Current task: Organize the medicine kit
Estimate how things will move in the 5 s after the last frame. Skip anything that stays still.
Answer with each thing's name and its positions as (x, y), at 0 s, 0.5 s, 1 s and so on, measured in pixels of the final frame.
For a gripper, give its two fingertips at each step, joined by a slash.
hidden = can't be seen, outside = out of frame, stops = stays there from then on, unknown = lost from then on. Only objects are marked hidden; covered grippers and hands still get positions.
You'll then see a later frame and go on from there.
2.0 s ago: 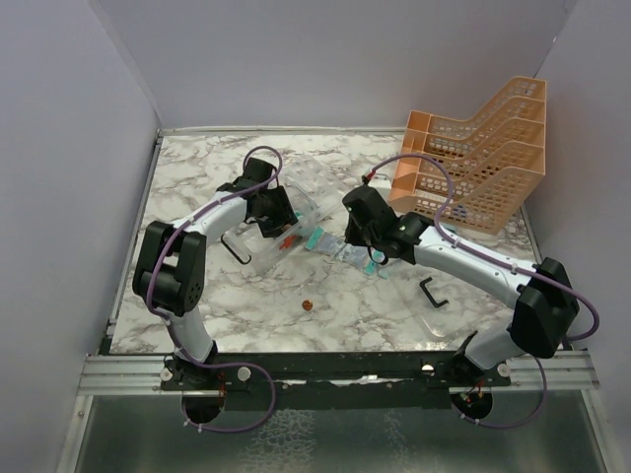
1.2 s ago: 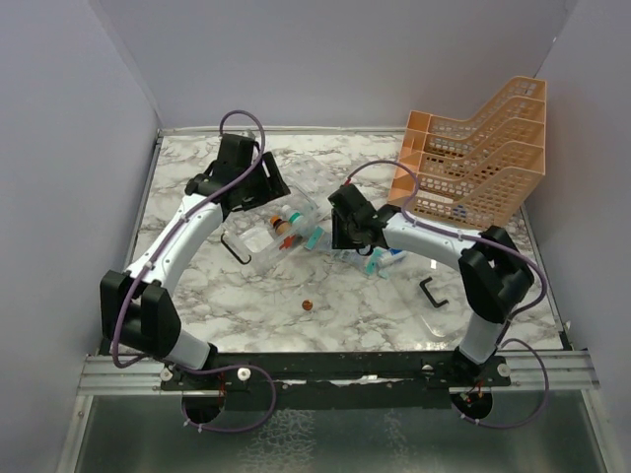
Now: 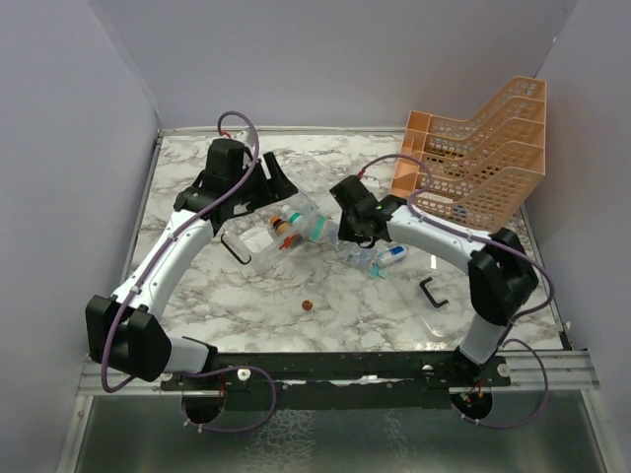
clear packet with teal strip: (327, 232) (323, 219) (314, 210) (299, 204) (271, 210) (267, 228) (262, 236) (255, 236) stops
robot's left gripper: (277, 196)/(297, 189) (311, 213)/(326, 208) (320, 210)/(322, 209) (294, 193)/(297, 195) (271, 209)/(273, 211) (270, 227)/(272, 229) (264, 233)/(274, 238) (253, 219)/(271, 228) (261, 226)/(268, 229) (267, 236)/(268, 237) (270, 242)/(272, 243)
robot's right gripper: (343, 236)/(345, 237) (337, 219)/(339, 220) (329, 214)/(338, 216) (345, 214)/(362, 218) (351, 227)/(367, 230) (350, 226)/(366, 228) (346, 220)/(362, 222) (348, 220)/(363, 222) (352, 228)/(366, 231) (358, 229)/(373, 232) (368, 236)/(383, 240)

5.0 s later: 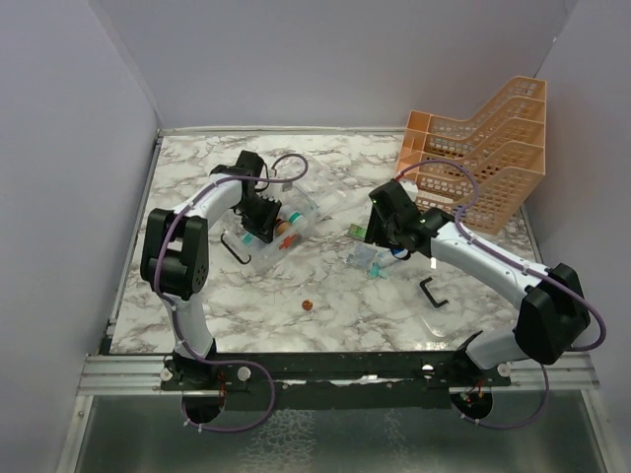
clear packet with teal strip: (364, 259) (364, 259) (364, 259) (364, 259) (363, 259) (360, 265) (358, 266) (353, 252) (328, 233) (318, 236) (299, 235)
robot's left gripper: (270, 242)/(272, 243) (267, 204)/(277, 208) (247, 171)/(265, 177) (244, 167)/(266, 173) (247, 170)/(269, 175) (249, 170)/(271, 176) (253, 174)/(274, 181) (268, 188)/(287, 193) (294, 214)/(308, 214) (310, 225)/(313, 225) (299, 212)/(301, 212)
robot's right gripper: (368, 237)/(383, 240) (363, 247)/(382, 245) (353, 247)/(364, 243) (353, 246)/(354, 246) (352, 238)/(369, 235) (355, 250)/(368, 246) (357, 261)/(360, 260) (354, 241)/(356, 240) (330, 220)/(332, 219) (318, 220)/(320, 219) (326, 215)/(342, 210)

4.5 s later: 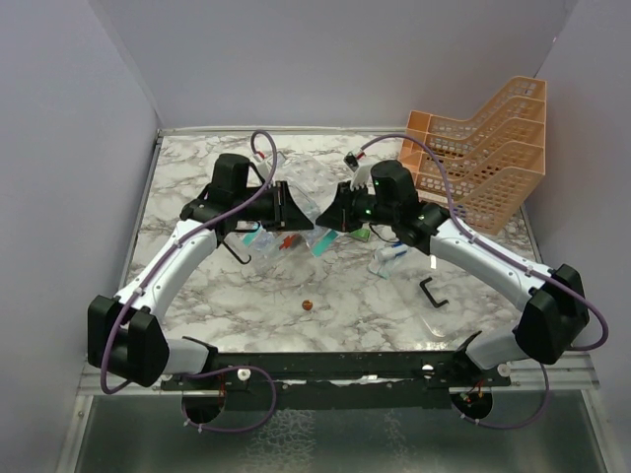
clear packet with teal strip: (318, 236) (299, 235) (280, 234) (260, 233) (259, 237) (257, 241) stops
robot's left gripper: (310, 225)/(313, 225) (300, 212)/(302, 212) (258, 201)/(261, 201) (262, 219)/(265, 219) (266, 227)/(268, 227) (261, 236)/(269, 235) (247, 229)/(258, 228) (252, 219)/(259, 219) (254, 233)/(255, 233) (261, 241)/(261, 241) (260, 226)/(264, 226)
robot's right gripper: (318, 220)/(320, 219) (326, 215)/(341, 210) (339, 216)/(353, 215) (340, 221)/(355, 220) (337, 221)/(351, 220) (334, 224)/(348, 224) (333, 226)/(347, 225) stops

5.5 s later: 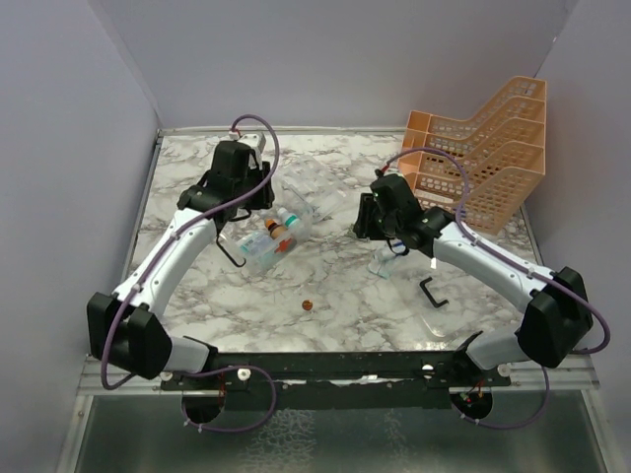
white roll with blue label: (392, 251) (392, 251) (392, 251) (391, 251) (383, 245) (359, 216) (349, 194) (347, 196) (334, 193) (310, 185) hidden
robot's left gripper: (262, 195)/(273, 196) (253, 169)/(280, 175) (253, 166)/(284, 176) (260, 170)/(290, 180) (275, 174)/(302, 182) (312, 196)/(331, 200) (335, 200)/(344, 200) (349, 202)/(353, 202) (346, 206)/(347, 207) (302, 186)/(307, 189) (271, 197)/(275, 201)
robot's right gripper: (356, 227)/(370, 227) (393, 240)/(411, 250) (399, 241)/(414, 254) (394, 243)/(407, 255) (390, 241)/(394, 244) (362, 211)/(366, 214) (352, 187)/(354, 187) (350, 190)/(351, 188) (349, 195)/(353, 190) (358, 191)/(368, 188) (364, 204)/(375, 206)

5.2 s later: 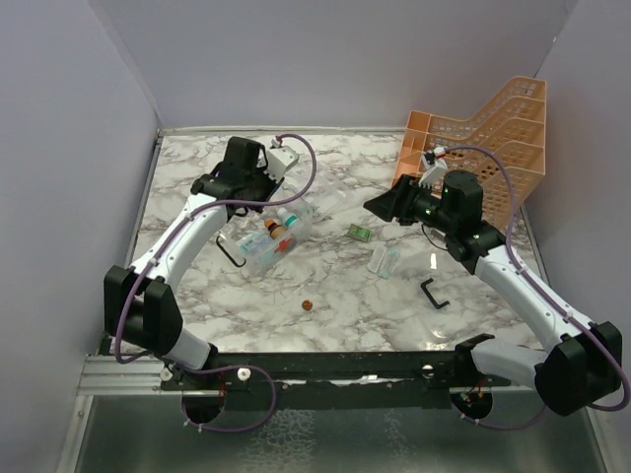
clear medicine box with red cross: (266, 228) (266, 228) (266, 228) (266, 228) (266, 228) (266, 228) (266, 228) (259, 229) (252, 231) stops
clear packet with teal strip: (252, 242) (252, 242) (252, 242) (252, 242) (252, 242) (252, 242) (252, 242) (245, 244) (236, 245) stops
clear packet with teal strip: (256, 245) (256, 245) (256, 245) (256, 245) (256, 245) (256, 245) (256, 245) (249, 247) (240, 249) stops
white roll with blue label: hidden hidden (262, 218) (262, 217) (261, 217) (261, 217) (261, 217) (257, 218) (252, 219) stops
clear plastic divider tray: (317, 185) (317, 185) (317, 185) (317, 185) (317, 185) (317, 185) (317, 185) (314, 186) (311, 187) (315, 197) (324, 213)
brown bottle with orange cap: (276, 231) (276, 231) (276, 231) (276, 231) (276, 231) (276, 231) (276, 231) (269, 232) (261, 235) stops
white bottle with teal band: (290, 220) (290, 220) (290, 220) (290, 220) (290, 220) (290, 220) (290, 220) (284, 223) (277, 226) stops
robot's left gripper: (263, 195)/(268, 199) (265, 206)/(269, 211) (259, 205)/(268, 214) (260, 207)/(265, 212) (253, 179)/(268, 184) (216, 209)/(242, 203) (219, 237)/(237, 229) (207, 232)/(216, 228) (193, 232)/(206, 227) (193, 231)/(212, 225) (194, 215)/(217, 208)
robot's right gripper: (366, 204)/(378, 205) (370, 205)/(382, 205) (369, 206)/(382, 206) (369, 206)/(382, 206) (372, 206)/(385, 207) (374, 198)/(388, 200) (361, 204)/(374, 206) (351, 199)/(364, 200) (324, 197)/(343, 197) (335, 211)/(353, 212) (348, 235)/(367, 237)

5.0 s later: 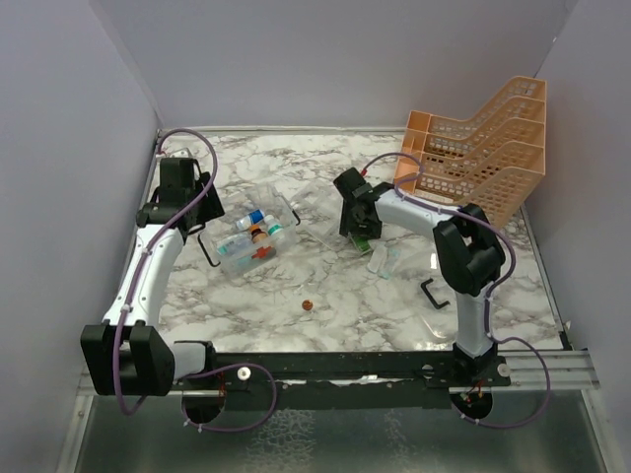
small green box: (361, 243) (362, 245) (363, 246) (364, 245) (371, 242) (357, 221) hidden (307, 217) stops
robot's left gripper: (194, 215)/(217, 208) (197, 212)/(221, 205) (199, 212)/(223, 206) (201, 214)/(224, 208) (201, 214)/(224, 207) (196, 204)/(220, 197) (176, 179)/(201, 169) (172, 180)/(196, 169) (173, 180)/(198, 169) (163, 182)/(198, 168) (165, 181)/(205, 169)
robot's right gripper: (348, 235)/(367, 237) (354, 235)/(373, 234) (352, 246)/(370, 240) (358, 244)/(368, 240) (365, 240)/(375, 238) (354, 217)/(365, 215) (328, 216)/(338, 212) (309, 219)/(318, 213) (308, 222)/(317, 215) (322, 211)/(336, 205) (362, 233)/(385, 230)

